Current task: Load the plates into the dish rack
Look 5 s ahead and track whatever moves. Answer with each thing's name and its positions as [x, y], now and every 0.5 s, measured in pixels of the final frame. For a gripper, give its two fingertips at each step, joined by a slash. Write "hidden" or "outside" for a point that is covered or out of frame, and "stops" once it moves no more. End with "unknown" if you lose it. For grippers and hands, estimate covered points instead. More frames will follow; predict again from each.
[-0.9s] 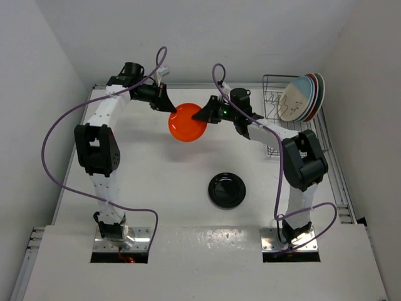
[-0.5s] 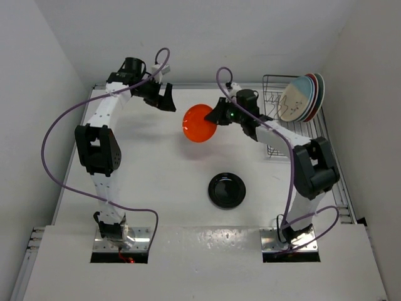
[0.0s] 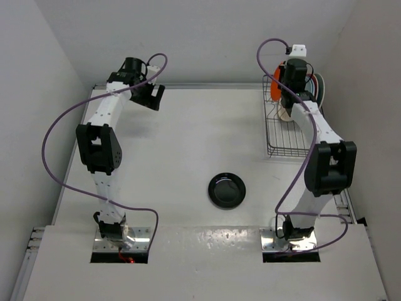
orange plate: [278, 82] hidden hidden hidden [288, 92] [285, 99] [281, 103] hidden [281, 103] stops
black plate: [227, 190] [227, 190] [227, 190] [227, 190] [227, 190] [227, 190] [227, 190] [227, 190] [226, 190] [220, 185] [224, 138]
robot's left gripper: [141, 102]/[159, 109] [140, 108]/[157, 115] [140, 110]/[157, 118] [140, 111]/[157, 119] [139, 110]/[156, 119] [139, 110]/[156, 119] [140, 110]/[157, 119] [145, 112]/[160, 120] [168, 175]/[168, 175] [172, 183]/[172, 183] [167, 176]/[167, 176]
robot's right gripper: [286, 78]/[288, 78] [290, 83]/[292, 82] [294, 83]/[296, 83] [297, 81]/[299, 82] [297, 87]/[298, 87] [294, 95]/[296, 95] [275, 93]/[297, 94] [232, 158]/[244, 156] [233, 190]/[247, 189] [236, 189]/[237, 189] [243, 128]/[243, 128]

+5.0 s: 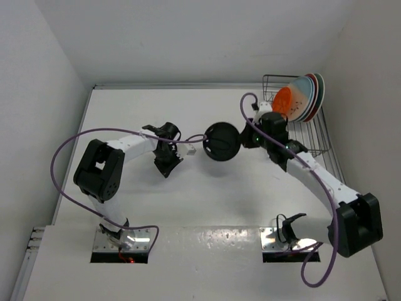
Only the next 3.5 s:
black plate: [222, 141] [277, 80] [276, 92] [274, 98] [275, 103] stops
robot's left gripper: [168, 177]/[168, 177] [160, 173]/[161, 173] [158, 170]/[159, 171] [157, 168]/[160, 171] [157, 167]/[160, 170] [156, 160]/[164, 167] [153, 160]/[166, 172] [153, 160]/[166, 173]
robot's right gripper: [239, 137]/[239, 137] [292, 77]/[293, 77] [296, 86]/[296, 86] [289, 91]/[291, 91] [282, 88]/[306, 87] [284, 156]/[302, 170] [282, 178]/[298, 195] [279, 181]/[296, 199]

